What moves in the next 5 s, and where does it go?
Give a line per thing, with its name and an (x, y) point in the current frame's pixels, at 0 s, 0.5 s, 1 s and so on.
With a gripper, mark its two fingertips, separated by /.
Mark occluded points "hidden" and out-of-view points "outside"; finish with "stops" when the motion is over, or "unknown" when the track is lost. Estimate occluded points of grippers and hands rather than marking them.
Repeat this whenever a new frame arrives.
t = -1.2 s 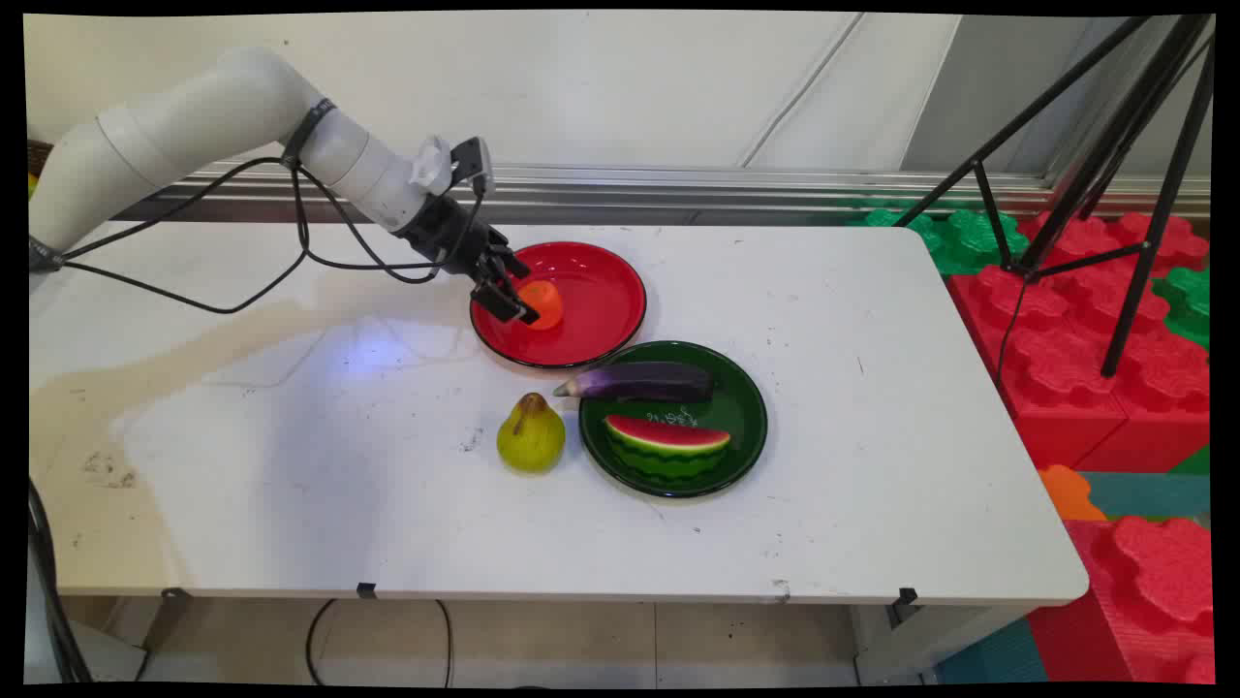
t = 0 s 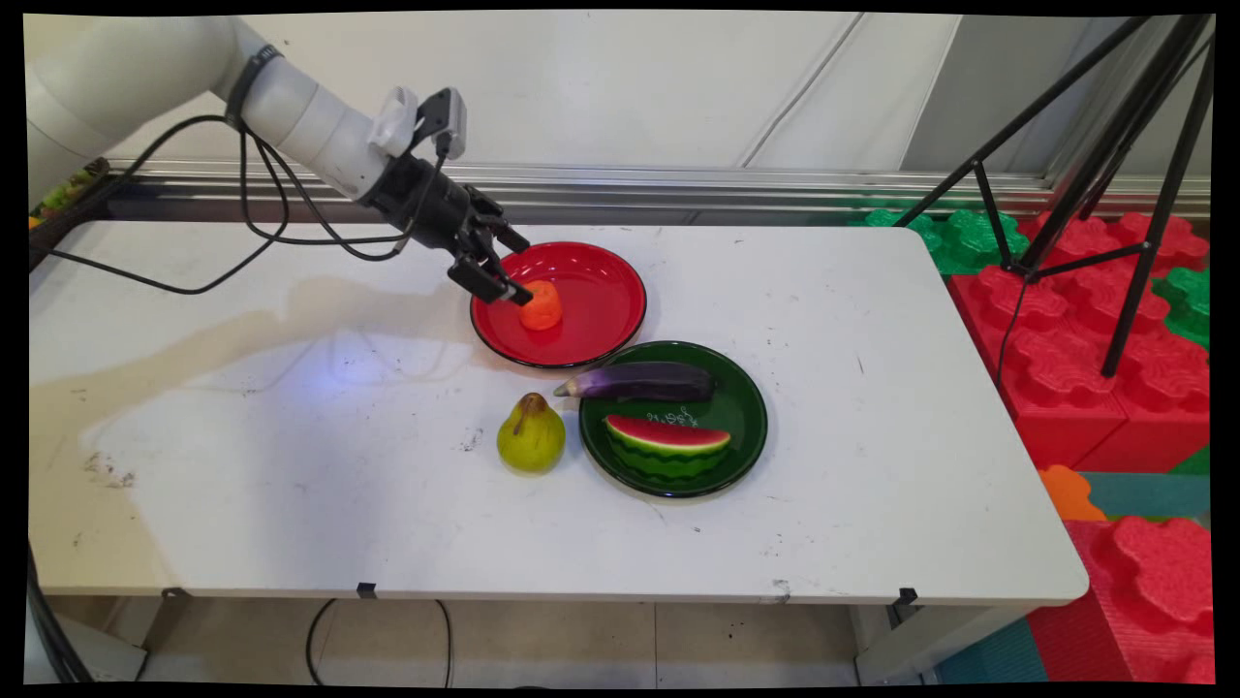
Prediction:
purple eggplant: (639, 382) (639, 382) (639, 382) (639, 382) (639, 382) (639, 382) (641, 379) (640, 370) (639, 361) (618, 339) (573, 328)
robot gripper: (529, 299)/(527, 246) (547, 309)/(547, 253) (586, 339)/(586, 279) (607, 363)/(608, 307) (625, 385)/(627, 336) (629, 397)/(639, 352) (640, 387)/(644, 361) (640, 378)/(644, 354) (639, 368)/(643, 345) (616, 348)/(620, 323) (571, 337)/(575, 311)

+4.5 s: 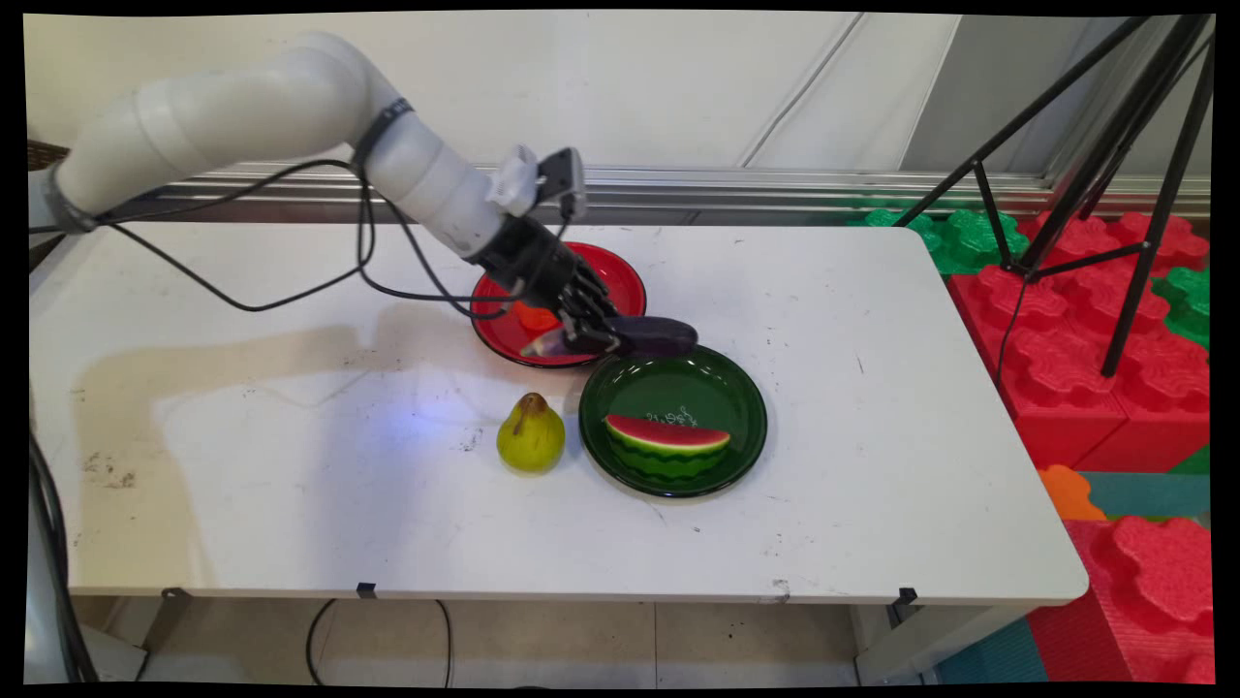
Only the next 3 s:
purple eggplant: (616, 337) (570, 328) (514, 325) (445, 335) (413, 365) (411, 401) (418, 423)
robot gripper: (614, 347)/(618, 322) (568, 336)/(572, 310) (513, 335)/(518, 307) (444, 349)/(454, 318) (410, 377)/(422, 346) (402, 409)/(420, 378) (403, 427)/(430, 396)

